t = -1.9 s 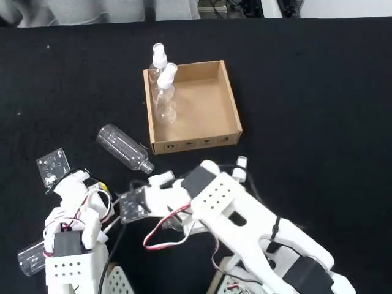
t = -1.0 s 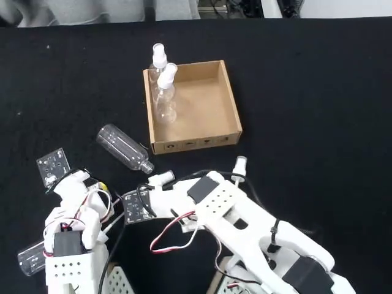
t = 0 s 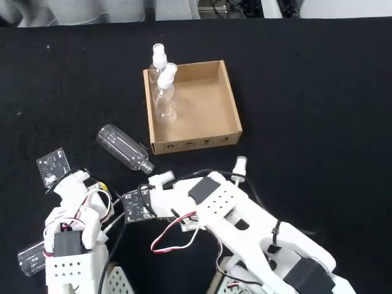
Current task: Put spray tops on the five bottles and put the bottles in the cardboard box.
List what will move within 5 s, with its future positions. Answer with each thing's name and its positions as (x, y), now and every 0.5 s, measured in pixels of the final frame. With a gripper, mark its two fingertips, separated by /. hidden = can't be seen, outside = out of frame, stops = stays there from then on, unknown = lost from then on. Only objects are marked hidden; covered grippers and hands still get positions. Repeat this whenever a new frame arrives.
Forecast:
clear plastic bottle: (181, 213) (176, 203) (188, 192) (205, 181) (238, 171) (265, 167) (275, 164) (278, 160) stops
left gripper: (101, 184)/(92, 186) (101, 184)/(92, 186) (101, 184)/(92, 186) (101, 184)/(92, 186) (101, 184)/(92, 186) (101, 184)/(92, 186) (101, 184)/(92, 186) (100, 179)/(92, 181) (98, 168)/(89, 169) (99, 161)/(91, 161) (115, 167)/(107, 165)
right gripper: (176, 225)/(182, 200) (170, 216)/(177, 190) (180, 204)/(191, 180) (194, 191)/(211, 169) (224, 178)/(247, 161) (250, 170)/(277, 160) (260, 164)/(288, 158) (264, 159)/(293, 156) stops

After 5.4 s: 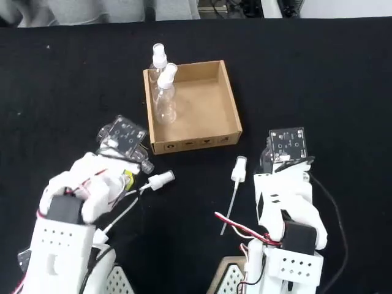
white spray top with tube: (151, 184) (151, 184) (151, 184) (151, 184) (151, 184) (152, 184) (153, 180) (155, 169) (154, 163) (151, 159) (145, 146)
left gripper: (128, 173)/(119, 169) (142, 175)/(130, 169) (156, 177)/(141, 169) (167, 180)/(151, 169) (168, 184)/(154, 172) (169, 186)/(157, 174) (168, 180)/(160, 170) (172, 166)/(163, 156) (172, 153)/(161, 144) (170, 137)/(156, 131) (156, 122)/(141, 120)
right gripper: (263, 159)/(292, 156) (263, 159)/(292, 156) (263, 159)/(292, 156) (263, 159)/(292, 156) (263, 159)/(292, 156) (263, 159)/(292, 156) (263, 159)/(292, 156) (263, 159)/(292, 156) (263, 159)/(292, 156) (262, 159)/(291, 156) (255, 159)/(283, 155)

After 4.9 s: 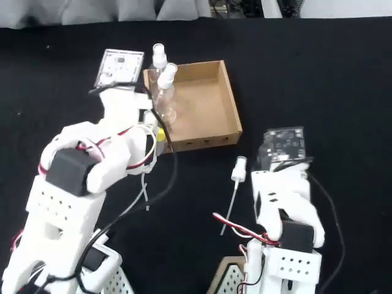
clear plastic bottle: (274, 160) (255, 158) (241, 156) (217, 153) (193, 154) (179, 159) (177, 159) (176, 156) stops
white spray top with tube: (147, 149) (137, 132) (123, 118) (112, 113) (99, 109) (85, 107) (80, 110) (81, 114) (89, 120) (97, 125) (105, 128)
left gripper: (159, 126)/(145, 122) (143, 110)/(129, 113) (121, 97)/(108, 104) (107, 91)/(95, 101) (88, 87)/(79, 99) (70, 88)/(63, 102) (66, 92)/(57, 106) (69, 97)/(57, 111) (79, 102)/(66, 115) (89, 107)/(75, 118) (99, 110)/(84, 120)
right gripper: (258, 159)/(287, 156) (239, 159)/(268, 152) (225, 158)/(254, 149) (201, 157)/(228, 141) (178, 161)/(202, 139) (165, 169)/(185, 144) (162, 167)/(183, 143) (159, 163)/(180, 138) stops

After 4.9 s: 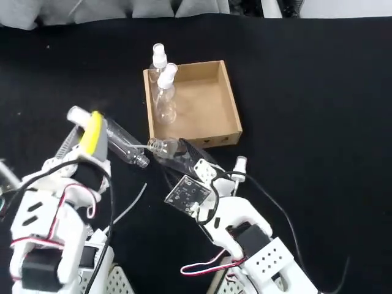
clear plastic bottle: (176, 156) (176, 156) (176, 156) (177, 156) (178, 156) (180, 157) (180, 156) (180, 156) (181, 155) (182, 151) (182, 150)
white spray top with tube: (103, 129) (117, 128) (134, 132) (153, 139) (160, 141) (163, 144) (162, 142) (163, 143) (165, 142) (166, 138) (167, 136)
left gripper: (97, 111)/(82, 121) (111, 109)/(95, 118) (134, 115)/(118, 122) (154, 122)/(136, 128) (164, 128)/(144, 132) (170, 131)/(145, 135) (158, 124)/(134, 130) (170, 131)/(145, 134) (169, 130)/(143, 132) (157, 126)/(130, 129) (131, 110)/(106, 117)
right gripper: (159, 163)/(180, 138) (159, 163)/(180, 138) (160, 164)/(180, 138) (160, 164)/(181, 138) (160, 164)/(181, 138) (161, 163)/(182, 138) (162, 160)/(183, 137) (162, 160)/(183, 137) (162, 159)/(184, 137) (164, 157)/(188, 133) (164, 154)/(187, 131)

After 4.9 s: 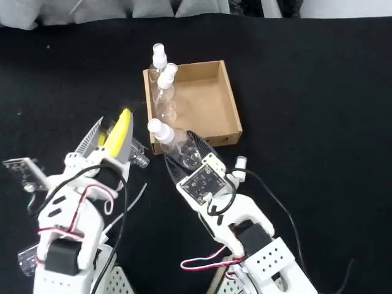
clear plastic bottle: (182, 149) (181, 150) (181, 148) (181, 148) (180, 149) (186, 154) (195, 159) (196, 161) (197, 161) (198, 156) (200, 144)
white spray top with tube: (166, 135) (169, 137) (179, 143) (184, 150) (184, 156) (190, 159) (197, 162) (198, 163) (198, 163) (200, 160) (203, 150)
left gripper: (127, 108)/(103, 116) (145, 115)/(121, 119) (166, 126)/(141, 125) (164, 126)/(139, 127) (156, 123)/(130, 126) (138, 121)/(112, 125) (105, 124)/(83, 134) (99, 133)/(86, 139) (95, 142)/(87, 144) (96, 145)/(88, 148) (96, 145)/(88, 148)
right gripper: (164, 154)/(187, 130) (163, 154)/(186, 131) (163, 155)/(186, 131) (164, 156)/(187, 133) (165, 156)/(188, 134) (172, 161)/(195, 138) (182, 167)/(205, 146) (183, 169)/(206, 147) (183, 169)/(207, 148) (183, 163)/(208, 141) (183, 151)/(209, 127)

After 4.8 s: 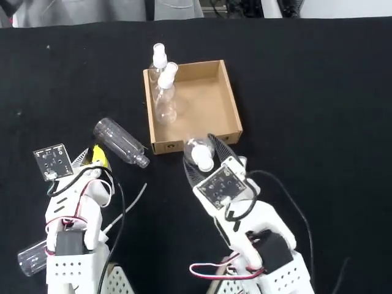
clear plastic bottle: (199, 151) (200, 134) (183, 120) (179, 119) (174, 118) (170, 118) (169, 118) (168, 119) stops
white spray top with tube: (202, 156) (204, 140) (184, 116) (179, 113) (174, 110) (168, 107) (168, 107) stops
right gripper: (183, 157)/(209, 134) (183, 142)/(210, 116) (168, 129)/(193, 109) (164, 127)/(188, 108) (160, 126)/(184, 107) (156, 124)/(179, 107) (155, 125)/(178, 107) (155, 126)/(178, 108) (154, 127)/(178, 108) (154, 127)/(182, 106) (158, 132)/(188, 108)

